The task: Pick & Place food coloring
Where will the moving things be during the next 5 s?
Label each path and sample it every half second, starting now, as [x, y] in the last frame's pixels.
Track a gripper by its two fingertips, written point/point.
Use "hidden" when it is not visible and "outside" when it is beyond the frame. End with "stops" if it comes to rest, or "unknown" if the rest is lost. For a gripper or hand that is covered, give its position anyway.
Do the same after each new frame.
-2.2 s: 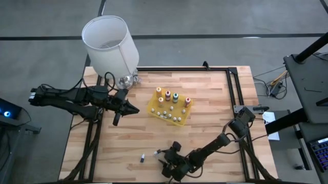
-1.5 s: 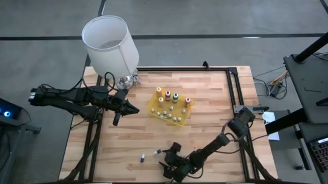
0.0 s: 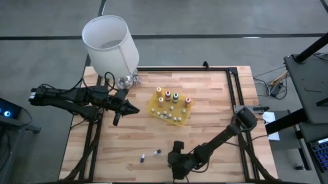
robot's right gripper: [167, 164]/[168, 154] [168, 161]/[168, 152] [164, 156]/[164, 147] [164, 154]/[163, 146] [160, 154]/[159, 145] [159, 154]/[158, 146] [160, 156]/[158, 148] [161, 155]/[159, 148] [160, 155]/[158, 148] [160, 155]/[158, 148] [158, 155]/[157, 151]

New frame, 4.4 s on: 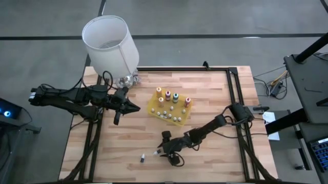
black food coloring bottle: [157, 152] [158, 152] [158, 151] [157, 149] [156, 136] [156, 116] [159, 108] [160, 105] stops
robot's left gripper: [140, 109]/[140, 109] [140, 109]/[140, 109] [140, 109]/[140, 109] [140, 109]/[140, 109] [140, 110]/[140, 110] [146, 112]/[144, 117] [153, 105]/[151, 112] [157, 100]/[156, 107] [157, 99]/[156, 107] [161, 102]/[160, 109] [159, 100]/[158, 107]
robot's right gripper: [160, 155]/[158, 148] [158, 156]/[156, 151] [158, 154]/[157, 151] [155, 151]/[154, 149] [154, 137]/[154, 134] [156, 117]/[157, 114] [159, 108]/[160, 105] stops

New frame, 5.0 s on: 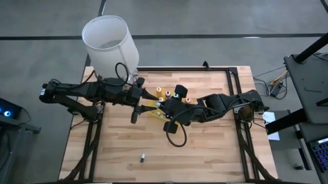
black food coloring bottle: [161, 105] [161, 105] [161, 106] [160, 106] [160, 106] [161, 106] [163, 106] [173, 102] [176, 103] hidden hidden
robot's left gripper: [159, 100]/[158, 107] [159, 101]/[159, 108] [159, 102]/[159, 108] [159, 104]/[159, 106] [159, 105]/[159, 106] [159, 105]/[159, 106] [162, 105]/[162, 106] [171, 101]/[171, 102] [175, 102]/[175, 103] [174, 105]/[174, 106] [171, 104]/[171, 104]
robot's right gripper: [160, 106]/[161, 103] [160, 106]/[161, 103] [160, 106]/[161, 103] [160, 107]/[161, 104] [160, 107]/[161, 103] [161, 107]/[163, 99] [178, 94]/[182, 86] [195, 84]/[197, 77] [196, 86]/[199, 79] stops

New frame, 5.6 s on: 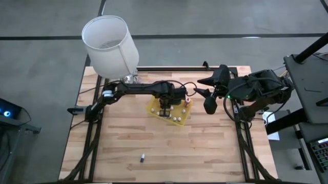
robot's left gripper: [167, 103]/[166, 104] [164, 105]/[164, 106] [165, 107]/[165, 108] [166, 107]/[165, 108] [167, 107]/[166, 108] [167, 107]/[166, 107] [166, 108]/[165, 109] [166, 107]/[166, 109] [167, 105]/[166, 108] [165, 104]/[165, 107] [155, 107]/[155, 111]
robot's right gripper: [194, 89]/[197, 82] [194, 89]/[197, 82] [194, 89]/[197, 82] [194, 89]/[197, 82] [194, 89]/[197, 82] [194, 89]/[197, 82] [194, 89]/[197, 82] [194, 89]/[197, 82] [194, 89]/[197, 82] [195, 91]/[198, 85] [194, 100]/[196, 93]

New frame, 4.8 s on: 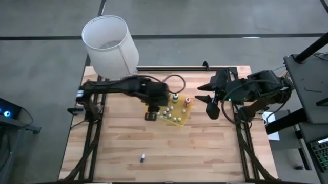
robot's left gripper: [161, 105]/[160, 108] [143, 118]/[143, 122] [140, 142]/[141, 146] [140, 153]/[142, 156] [140, 160]/[142, 163] [140, 164]/[143, 166] [142, 162]/[145, 164] [140, 159]/[143, 160] [141, 159]/[144, 161] [142, 160]/[144, 161] [144, 159]/[146, 160]
robot's right gripper: [195, 96]/[197, 89] [193, 103]/[195, 96] [193, 104]/[195, 97] [198, 108]/[198, 101] [209, 110]/[208, 103] [213, 108]/[211, 101] stops

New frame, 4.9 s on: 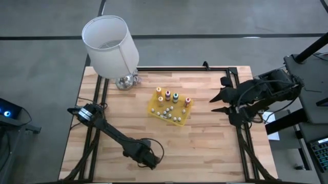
blue food coloring bottle: hidden hidden [175, 133] [179, 136] [178, 139] [176, 141] [175, 144] [177, 141] stops
robot's left gripper: [143, 160]/[145, 161] [160, 149]/[161, 150] [177, 134]/[177, 136] [181, 136]/[181, 138] [179, 140]/[179, 141] [177, 144]/[176, 146] [177, 144]/[177, 145] [179, 141]/[178, 143] stops
robot's right gripper: [211, 111]/[210, 103] [217, 112]/[214, 104] [222, 123]/[215, 115] [211, 141]/[203, 134] [196, 147]/[189, 140] [184, 142]/[178, 135] [182, 142]/[177, 135] [181, 142]/[176, 135] [181, 142]/[176, 136] [180, 140]/[177, 137] [179, 140]/[177, 137]

